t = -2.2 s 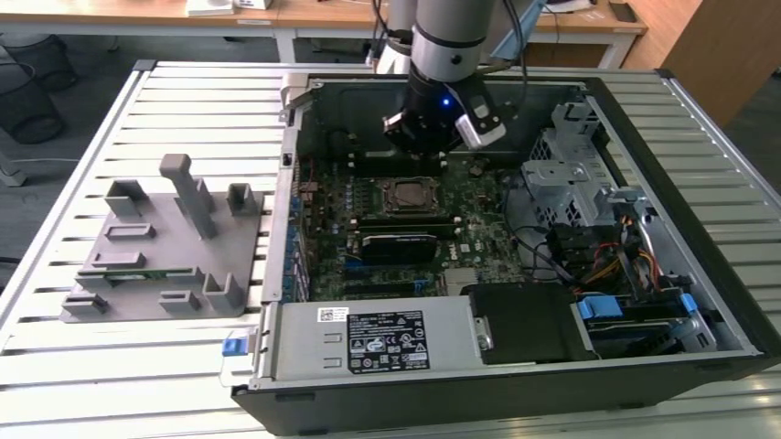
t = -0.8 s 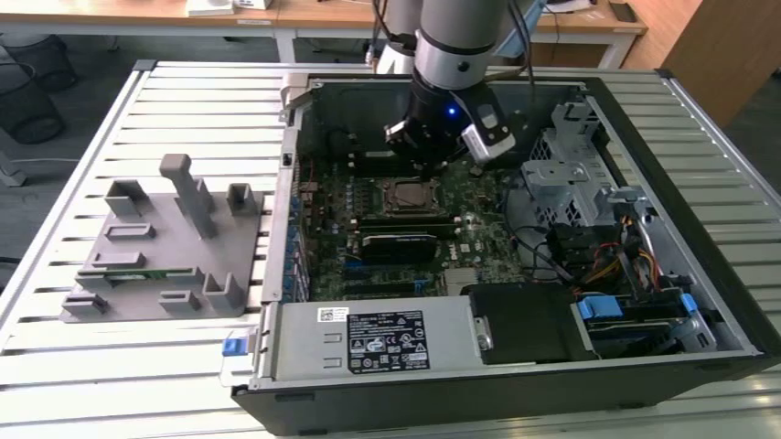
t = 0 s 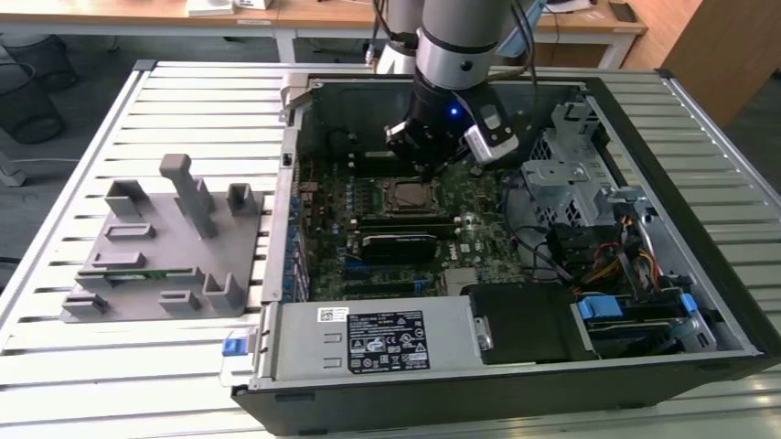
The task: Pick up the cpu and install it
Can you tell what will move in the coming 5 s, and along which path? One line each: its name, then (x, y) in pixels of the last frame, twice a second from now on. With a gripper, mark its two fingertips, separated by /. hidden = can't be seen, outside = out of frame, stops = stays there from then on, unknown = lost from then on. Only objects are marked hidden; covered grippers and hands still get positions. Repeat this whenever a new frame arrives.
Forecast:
gripper: (424, 184)/(424, 184) (425, 183)/(424, 183) (426, 192)/(426, 192) (424, 199)/(423, 199) (420, 204)/(420, 204) (413, 207)/(413, 207) (404, 207)/(404, 207) (401, 208)/(400, 208) stops

